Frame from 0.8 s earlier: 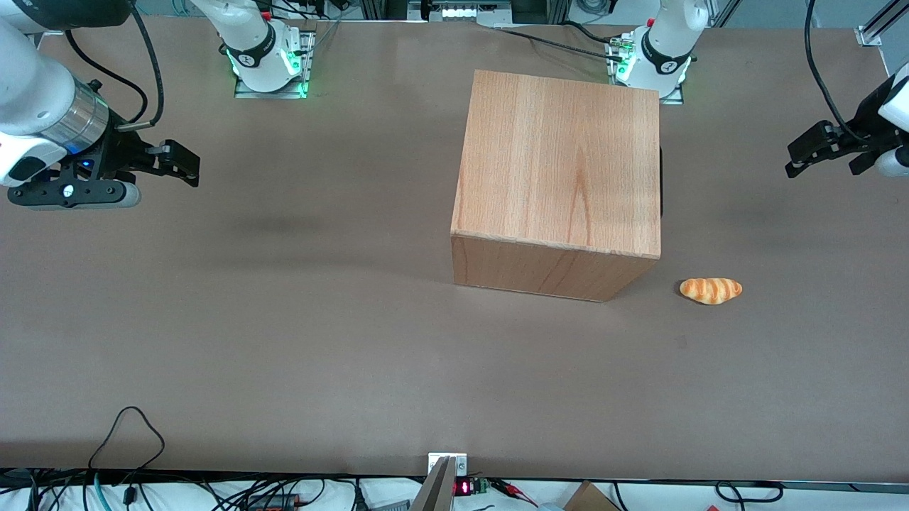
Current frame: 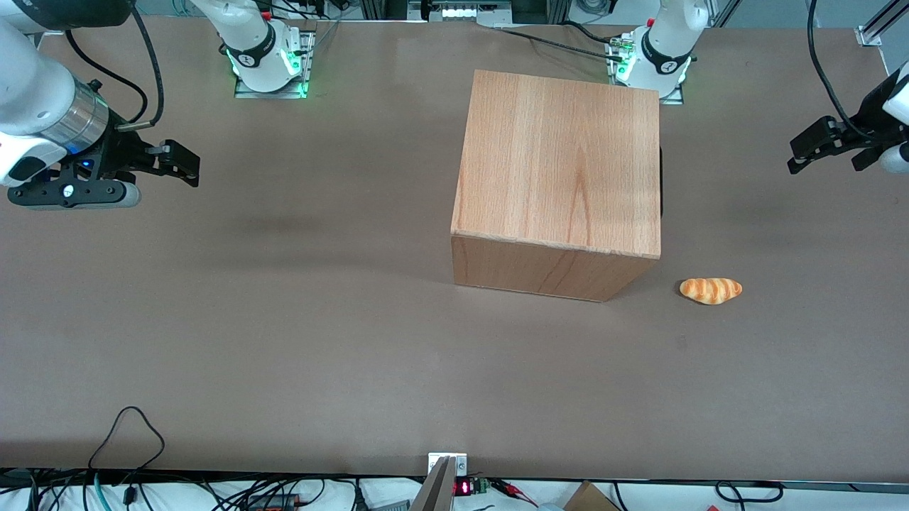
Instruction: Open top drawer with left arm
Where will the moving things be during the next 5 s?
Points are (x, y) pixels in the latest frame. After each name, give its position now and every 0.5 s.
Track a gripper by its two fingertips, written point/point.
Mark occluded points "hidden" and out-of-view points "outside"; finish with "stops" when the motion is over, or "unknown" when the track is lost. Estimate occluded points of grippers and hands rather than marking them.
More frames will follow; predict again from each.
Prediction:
wooden top drawer with black handle: (592, 189) (592, 189) (592, 189) (592, 189) (592, 189) (592, 189) (593, 189) (607, 190) (632, 192) (664, 195) (695, 198)
right gripper: (790, 170)/(791, 146) (739, 181)/(741, 160) (688, 191)/(691, 174) (669, 194)/(673, 179) (658, 194)/(662, 180) (658, 194)/(662, 181) (658, 194)/(662, 184) (671, 199)/(674, 191) (698, 204)/(700, 197) (733, 208)/(735, 201) (768, 212)/(769, 205)

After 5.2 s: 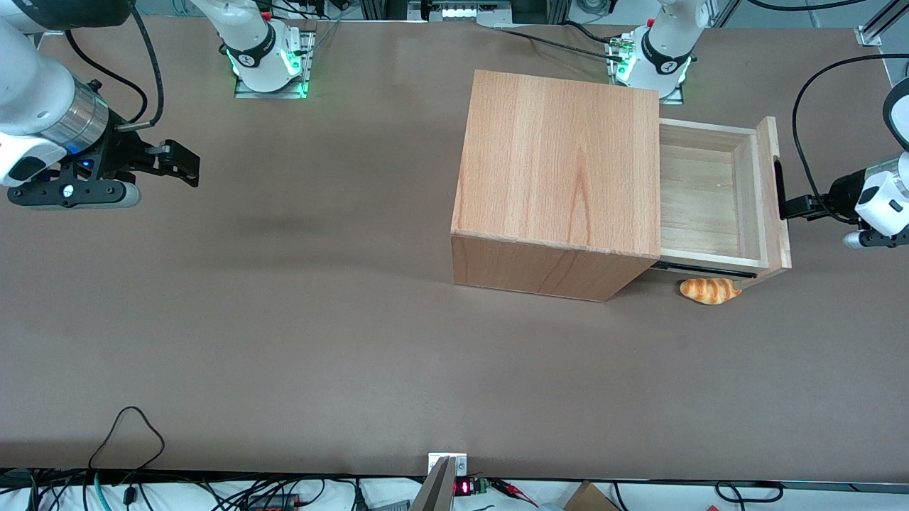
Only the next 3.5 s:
right gripper: (780, 213)/(781, 206) (782, 213)/(784, 205) (793, 209)/(797, 199) (812, 204)/(825, 189) (833, 196)/(848, 178) (811, 196)/(819, 173) (796, 184)/(800, 158) (800, 175)/(802, 148)

